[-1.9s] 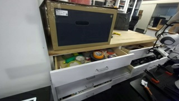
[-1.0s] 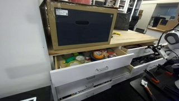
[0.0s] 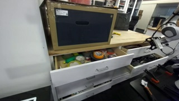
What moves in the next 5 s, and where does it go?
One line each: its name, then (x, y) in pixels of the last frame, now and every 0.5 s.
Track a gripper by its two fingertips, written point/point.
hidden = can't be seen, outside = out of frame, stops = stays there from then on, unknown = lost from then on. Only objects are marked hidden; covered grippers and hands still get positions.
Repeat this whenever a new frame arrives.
white drawer with black tools: (140, 50) (140, 50) (140, 50) (140, 50) (140, 50) (141, 50) (142, 51) (143, 51) (146, 53) (150, 54) (151, 55)
gripper: (147, 49)/(144, 43) (145, 54)/(140, 49) (146, 52)/(141, 47) (146, 49)/(141, 45) (147, 50)/(142, 46) (149, 51)/(142, 48) (150, 52)/(143, 49) (152, 53)/(144, 50) (155, 56)/(146, 53) (160, 59)/(149, 57) (162, 60)/(151, 59)

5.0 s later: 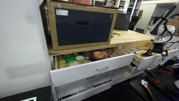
gripper: (162, 60)/(151, 59) (163, 61)/(152, 59) (161, 59)/(150, 57) (158, 54)/(148, 50) (151, 49)/(142, 45) (141, 46)/(134, 42) (135, 46)/(128, 42) (131, 48)/(123, 44) (127, 51)/(120, 47) (129, 58)/(120, 54) (130, 62)/(121, 58)

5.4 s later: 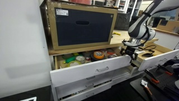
white drawer with tape rolls: (91, 65) (92, 68) (95, 72) (96, 74) (94, 70) stops
gripper: (130, 63)/(122, 59) (134, 67)/(124, 63) (138, 71)/(127, 67) (136, 69)/(125, 65) (132, 65)/(123, 60) (133, 62)/(123, 57) (136, 60)/(125, 56) (140, 52)/(129, 49) (147, 45)/(138, 43) (152, 40)/(143, 38) (163, 34)/(155, 32)

